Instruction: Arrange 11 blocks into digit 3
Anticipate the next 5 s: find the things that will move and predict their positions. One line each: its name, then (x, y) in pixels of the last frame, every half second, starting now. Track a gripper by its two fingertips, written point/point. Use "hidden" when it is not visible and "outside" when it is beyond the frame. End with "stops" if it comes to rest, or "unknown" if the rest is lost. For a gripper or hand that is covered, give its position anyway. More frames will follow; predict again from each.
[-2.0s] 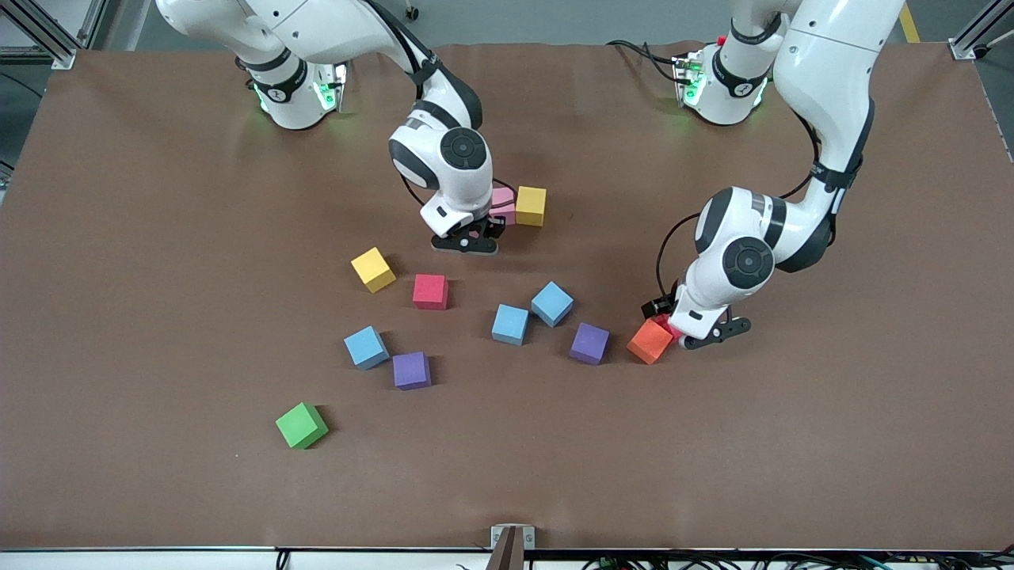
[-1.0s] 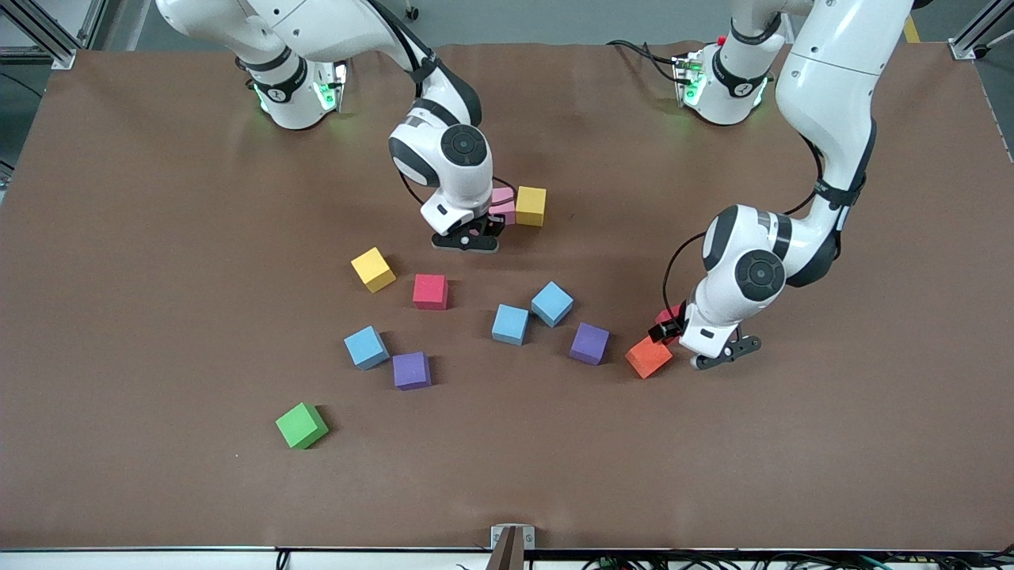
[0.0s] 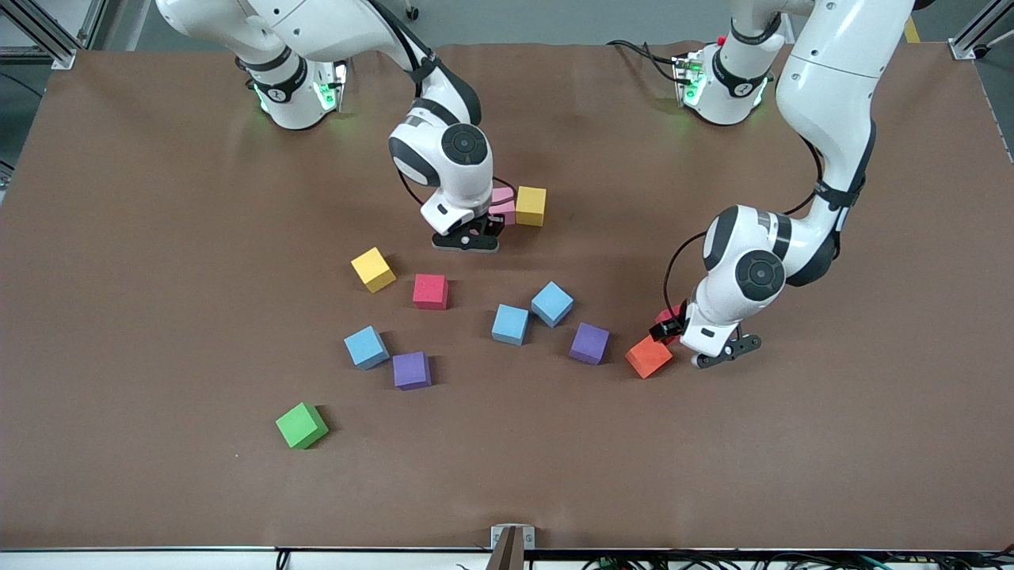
red block: (673, 323) (673, 323) (673, 320) (678, 311) (676, 302) (652, 304) (645, 312) (645, 312) (640, 324) stops
robot's left gripper: (662, 336)/(699, 321) (663, 335)/(698, 322) (667, 335)/(690, 324) (677, 324)/(698, 308) (676, 318)/(693, 297) (657, 321)/(666, 295) (653, 329)/(656, 302) (653, 330)/(656, 303) (650, 341)/(653, 313) stops
robot's right gripper: (459, 238)/(482, 240) (457, 240)/(480, 242) (457, 240)/(480, 242) (457, 239)/(480, 241) (458, 238)/(481, 240) (459, 236)/(482, 238) (460, 235)/(483, 238) (460, 235)/(483, 238) (451, 233)/(487, 237) (450, 236)/(490, 241) (439, 249)/(480, 256)

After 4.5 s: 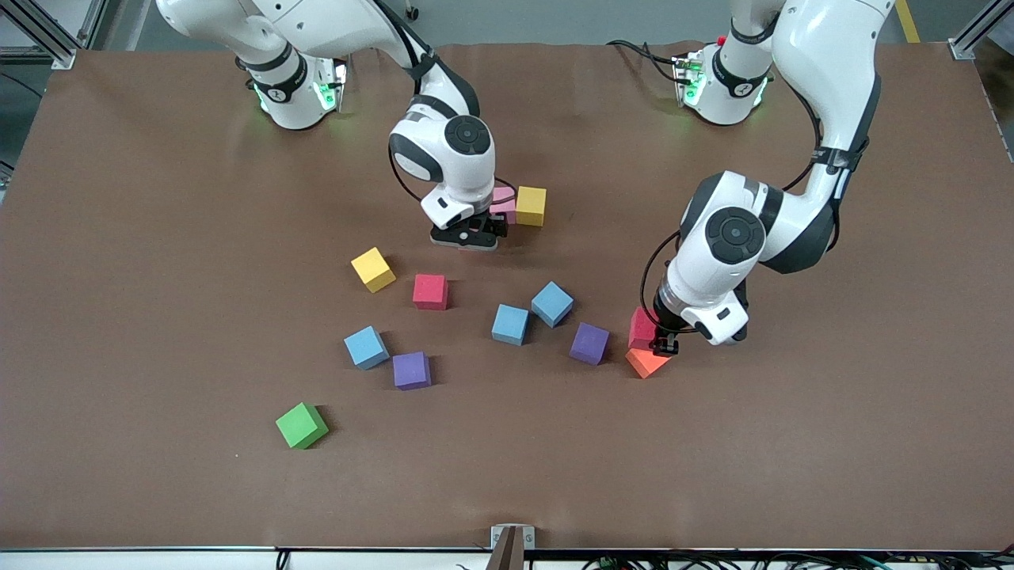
robot's right gripper: (450, 236)/(490, 241) (439, 249)/(480, 256) (386, 261)/(429, 273) (302, 261)/(346, 286) (243, 268)/(287, 295) (254, 265)/(286, 302) (282, 267)/(305, 309) (350, 274)/(357, 319) (397, 275)/(399, 318) (415, 272)/(415, 314) (421, 274)/(421, 314)

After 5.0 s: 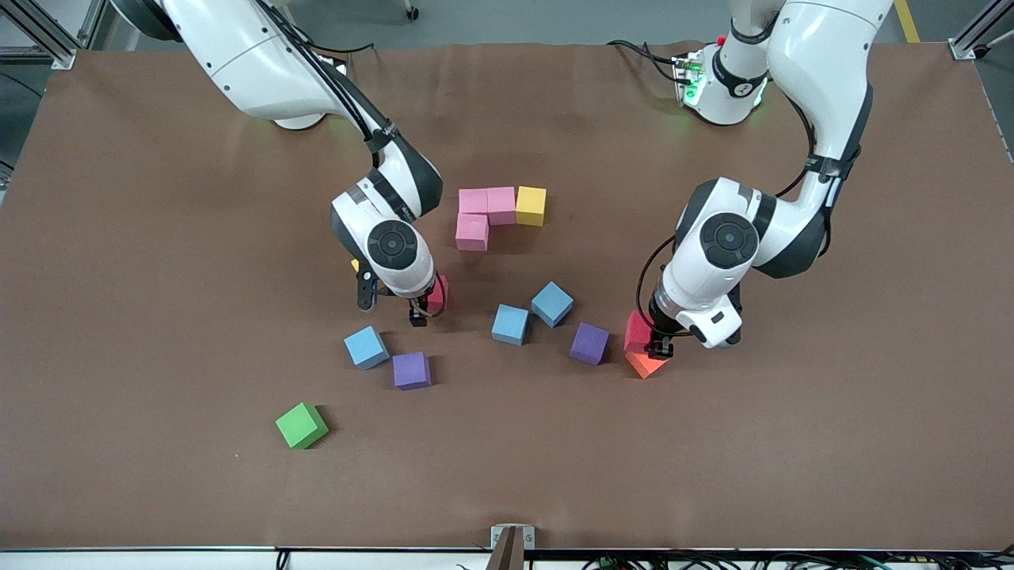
red block: (429, 291) (429, 291) (429, 291) (434, 293) (443, 294) (454, 287) (463, 277) (471, 266) stops
robot's right gripper: (421, 273)/(421, 314) (423, 274)/(423, 314) (426, 280)/(426, 313) (427, 286)/(432, 307) (431, 287)/(448, 301) (442, 284)/(465, 289) (448, 278)/(471, 279) (453, 271)/(475, 272) stops

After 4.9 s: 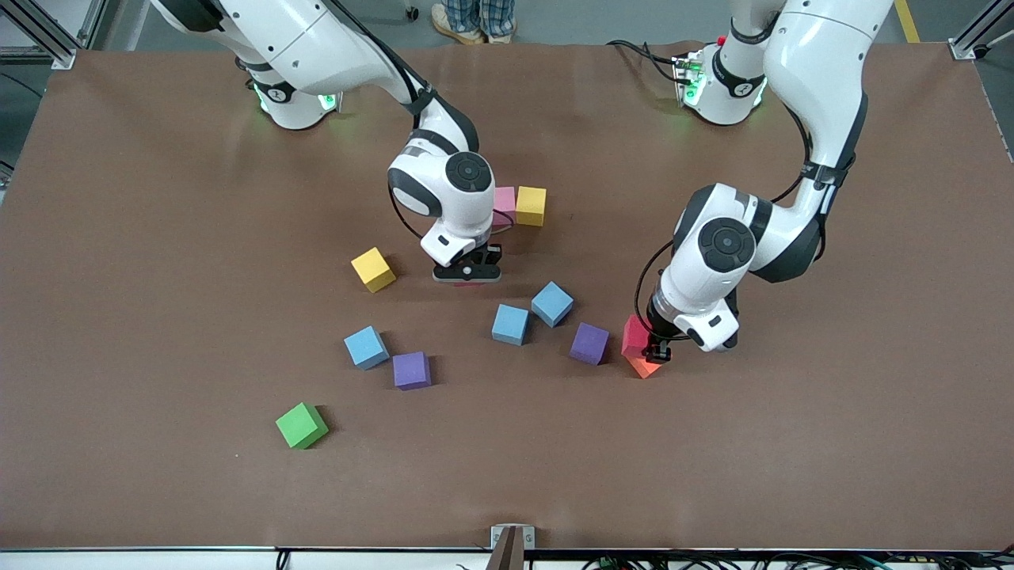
red block: (639, 337) (639, 337) (637, 337) (623, 331) (597, 320) stops
robot's left gripper: (649, 354)/(650, 326) (649, 354)/(650, 326) (649, 354)/(650, 326) (634, 349)/(634, 321) (606, 335)/(606, 308) stops
robot's right gripper: (454, 272)/(476, 272) (456, 269)/(479, 269) (457, 265)/(479, 266) (455, 263)/(478, 263) (457, 262)/(480, 262) (458, 261)/(480, 261) (462, 256)/(485, 256) (462, 256)/(484, 256) (462, 256)/(484, 256) (461, 257)/(485, 257) (452, 258)/(492, 259)

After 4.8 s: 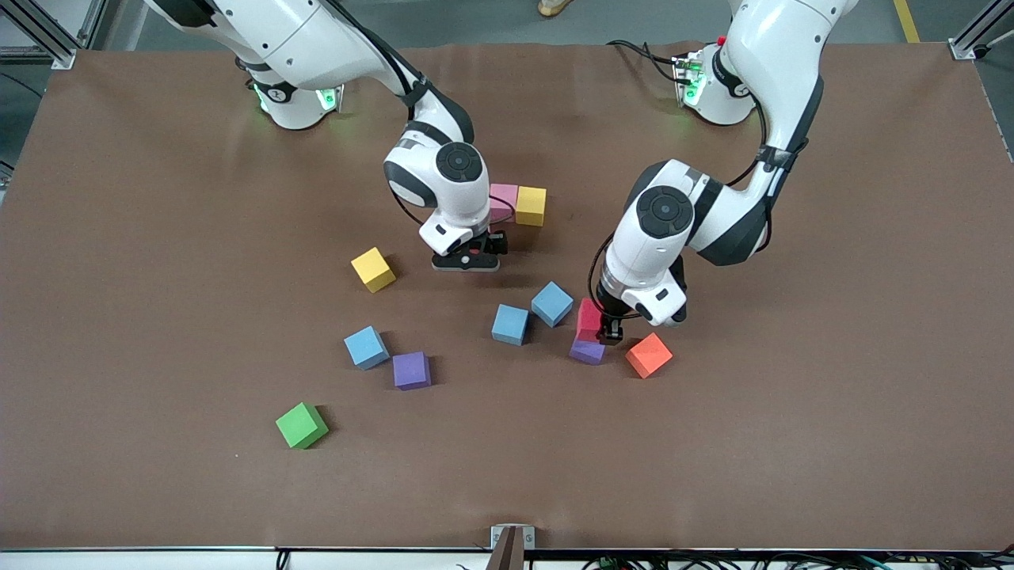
red block: (593, 320) (592, 320) (568, 301) (535, 274) (521, 262) (509, 256) stops
robot's left gripper: (603, 337)/(603, 310) (602, 336)/(602, 310) (583, 324)/(584, 297) (544, 290)/(544, 265) (528, 271)/(528, 247) (518, 266)/(518, 243) (514, 266)/(515, 244) (510, 264)/(511, 242) (510, 265)/(511, 241) (508, 273)/(509, 236) (511, 266)/(517, 228)
robot's right gripper: (452, 258)/(491, 259) (453, 260)/(493, 260) (418, 276)/(462, 278) (348, 287)/(395, 293) (283, 277)/(332, 285) (214, 285)/(264, 295) (163, 291)/(212, 303) (145, 296)/(194, 309) (147, 302)/(193, 314) (134, 313)/(181, 327) (137, 314)/(182, 331)

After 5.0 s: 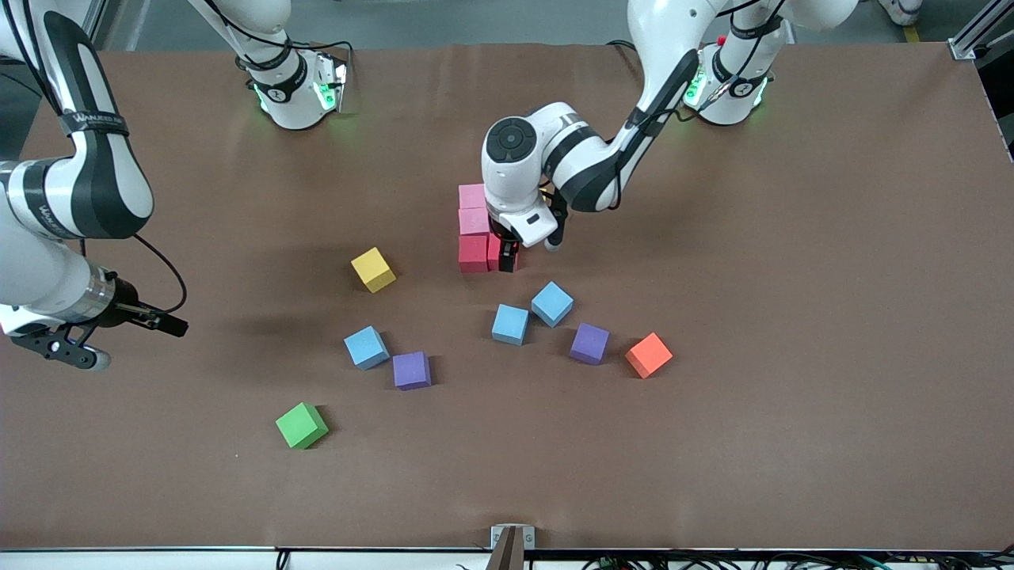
light blue block: (510, 325) (510, 325) (510, 325) (510, 325) (510, 325) (510, 325) (508, 321) (506, 302) (530, 263) (537, 246) (533, 248)
light blue block: (366, 347) (366, 347) (366, 347) (366, 347) (366, 347) (366, 347) (366, 347) (366, 347) (367, 348) (371, 347) (389, 341)
robot's left gripper: (510, 266)/(516, 227) (533, 318)/(535, 276) (533, 350)/(534, 310) (516, 343)/(523, 303) (512, 341)/(519, 303) (513, 340)/(520, 306) (509, 339)/(513, 315) (511, 314)/(514, 288) (534, 275)/(539, 250) (542, 255)/(546, 233) (537, 258)/(539, 236)
robot's right gripper: (137, 314)/(181, 331) (212, 312)/(247, 342) (300, 315)/(323, 352) (327, 321)/(346, 358) (339, 323)/(358, 361) (344, 329)/(362, 366) (346, 338)/(362, 375) (350, 338)/(364, 373) (357, 338)/(368, 368) (359, 342)/(372, 362) (377, 337)/(390, 355)

